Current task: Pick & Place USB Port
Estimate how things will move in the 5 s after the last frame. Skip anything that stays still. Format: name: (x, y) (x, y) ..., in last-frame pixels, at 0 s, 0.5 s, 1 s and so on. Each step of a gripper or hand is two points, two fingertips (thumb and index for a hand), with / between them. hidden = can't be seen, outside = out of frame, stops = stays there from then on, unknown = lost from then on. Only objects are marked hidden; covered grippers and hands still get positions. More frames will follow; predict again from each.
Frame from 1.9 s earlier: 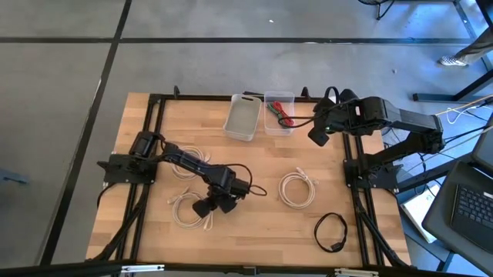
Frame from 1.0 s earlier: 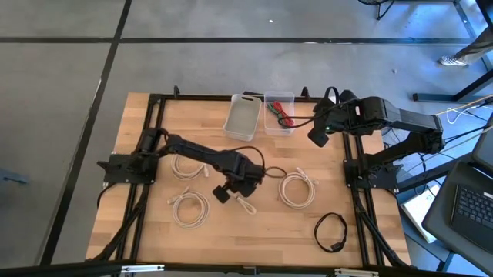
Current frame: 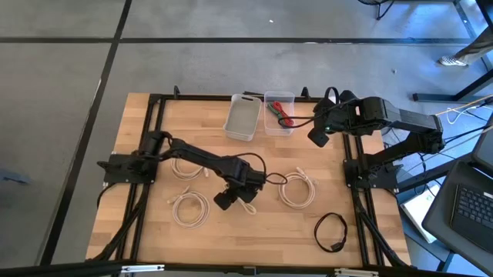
small white USB cable: (242, 202) (254, 179) (266, 155) (269, 124) (262, 91) (259, 90) (263, 90) (291, 88) (298, 87) (287, 99) (281, 108)
robot's left gripper: (240, 192)/(235, 198) (237, 195)/(235, 196) (239, 178)/(239, 178) (262, 114)/(262, 114) (259, 99)/(259, 100) (258, 95)/(258, 95) (257, 98)/(257, 98) (257, 94)/(255, 99) (253, 85)/(252, 93) (247, 79)/(246, 87) (246, 78)/(245, 85)
robot's right gripper: (319, 116)/(321, 114) (319, 116)/(321, 114) (320, 116)/(321, 114) (311, 114)/(312, 112) (277, 93)/(279, 89) (259, 96)/(263, 87) (249, 94)/(251, 88) (277, 82)/(277, 81) (293, 85)/(294, 85) (277, 96)/(278, 95) (275, 103)/(276, 103)

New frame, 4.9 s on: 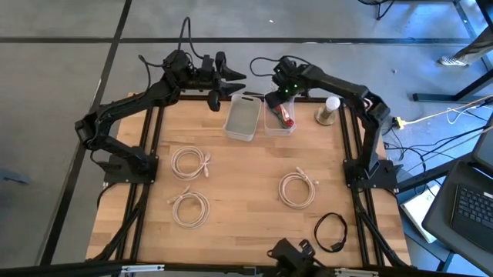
small white USB cable: (281, 108) (281, 111) (279, 115) (276, 116) stops
robot's left gripper: (246, 78)/(245, 85) (246, 78)/(246, 86) (247, 80)/(246, 87) (247, 82)/(246, 89) (244, 84)/(243, 91) (207, 121)/(207, 127) (185, 135)/(186, 141) (185, 145)/(185, 154) (191, 147)/(191, 155) (191, 149)/(191, 156) (191, 150)/(191, 151)
robot's right gripper: (276, 102)/(276, 101) (275, 105)/(276, 105) (275, 114)/(275, 114) (272, 114)/(277, 112) (276, 101)/(281, 98) (285, 91)/(289, 87) (283, 92)/(286, 88) stops

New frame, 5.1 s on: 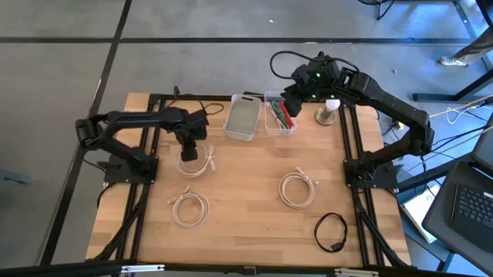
coiled white cable: (194, 160) (210, 141) (234, 110) (242, 105) (246, 108) (244, 111) (244, 111) (246, 113) (252, 112) stops
human hand on the left: outside outside outside outside outside (213, 249)/(207, 238) (217, 247)/(210, 236) (227, 243)/(218, 235) (232, 244)/(224, 237) (233, 244)/(226, 237) (233, 239)/(226, 234)
robot's left gripper: (192, 147)/(192, 148) (207, 126)/(207, 127) (234, 94)/(235, 95) (246, 91)/(245, 92) (255, 100)/(255, 101) (252, 98)/(251, 100) (246, 93)/(246, 94) (253, 99)/(252, 100) (261, 96)/(260, 98) (256, 96)/(256, 98) (259, 97)/(258, 101)

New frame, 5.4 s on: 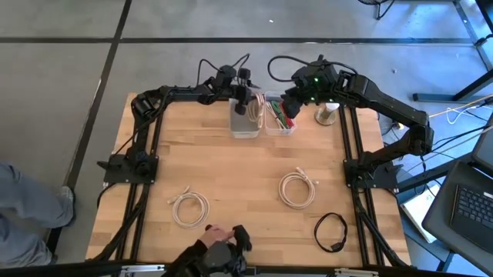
coiled white cable: (190, 209) (190, 209) (190, 209) (190, 209) (190, 209) (190, 209) (190, 209) (190, 209) (190, 209) (190, 209) (214, 186)
human hand on the left: (234, 232)/(227, 231) (230, 236)/(221, 235) (230, 239)/(219, 237) (230, 242)/(218, 240) (220, 249)/(205, 247) outside outside outside outside outside outside
robot's left gripper: (260, 88)/(259, 96) (256, 89)/(254, 96) (252, 96)/(250, 102) (258, 91)/(256, 98) (240, 98)/(238, 104) (206, 143)/(204, 149) (188, 185)/(184, 190) (199, 187)/(196, 193) (197, 193)/(194, 199) (196, 193)/(193, 199) (207, 191)/(206, 191)

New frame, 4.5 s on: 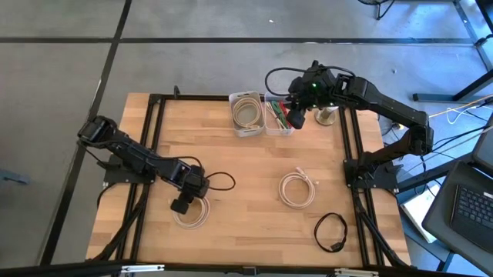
coiled white cable: (190, 209) (214, 186) (238, 163) (243, 144) (244, 126) (245, 109) (246, 112) stops
human hand on the left: outside outside outside outside outside outside outside (221, 246)/(213, 237) (216, 247)/(205, 239) (206, 274)/(193, 268) outside
robot's left gripper: (196, 193)/(193, 199) (207, 191)/(206, 191) (236, 157)/(236, 157) (242, 103)/(242, 103) (251, 86)/(251, 87) (243, 95)/(243, 95) (244, 101)/(244, 101) (252, 91)/(252, 96) (249, 92)/(248, 98) (249, 95)/(248, 101) (243, 91)/(242, 98)
robot's right gripper: (283, 106)/(286, 100) (282, 104)/(284, 98) (281, 104)/(284, 98) (281, 104)/(284, 99) (280, 103)/(283, 98) (286, 106)/(289, 101) (285, 106)/(289, 101) (285, 106)/(289, 101) (286, 106)/(289, 101) (292, 115)/(296, 111) (311, 163)/(316, 159)

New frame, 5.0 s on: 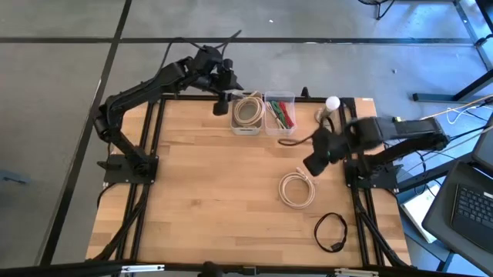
coiled white cable: (297, 189) (297, 189) (297, 190) (296, 190) (293, 172) (295, 129) (289, 111) (287, 102) (289, 103) (287, 105) (282, 106)
robot's left gripper: (243, 91)/(242, 98) (245, 87)/(244, 94) (245, 86)/(244, 93) (245, 86)/(245, 93) (245, 86)/(245, 93) (248, 93)/(247, 99) (270, 98)/(265, 105) (267, 91)/(262, 100) (261, 93)/(253, 101) (264, 99)/(256, 107) (267, 110)/(257, 118)
robot's right gripper: (311, 163)/(316, 159) (303, 185)/(310, 180) (304, 182)/(313, 175) (302, 185)/(308, 180) (299, 176)/(299, 175) (312, 119)/(312, 118) (309, 86)/(310, 85) (299, 89)/(299, 89) (305, 88)/(305, 88) (302, 88)/(302, 88) (296, 90)/(297, 89)

